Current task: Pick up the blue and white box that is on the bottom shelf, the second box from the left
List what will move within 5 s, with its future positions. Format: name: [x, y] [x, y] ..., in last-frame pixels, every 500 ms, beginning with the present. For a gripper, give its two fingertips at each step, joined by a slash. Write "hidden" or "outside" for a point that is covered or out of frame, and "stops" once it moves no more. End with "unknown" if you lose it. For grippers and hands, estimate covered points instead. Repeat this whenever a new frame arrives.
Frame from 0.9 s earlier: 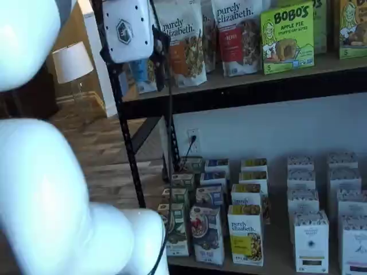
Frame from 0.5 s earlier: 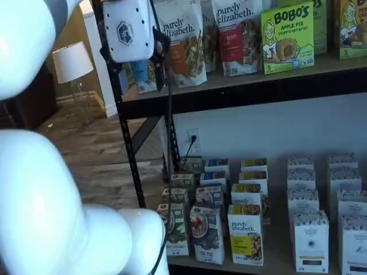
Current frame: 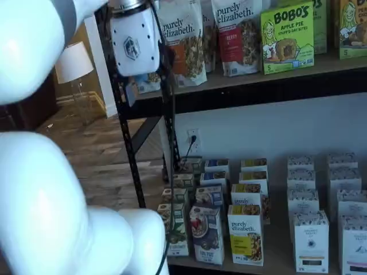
gripper: [133, 101]/[165, 98] [137, 126]/[168, 124] [143, 153]/[172, 151] [148, 174]/[176, 175] [152, 194]/[178, 195] [150, 206]/[175, 208] [156, 214]/[180, 216] [159, 219]/[183, 221] [163, 217]/[186, 219] [173, 214]/[195, 214] [174, 211]/[195, 211]

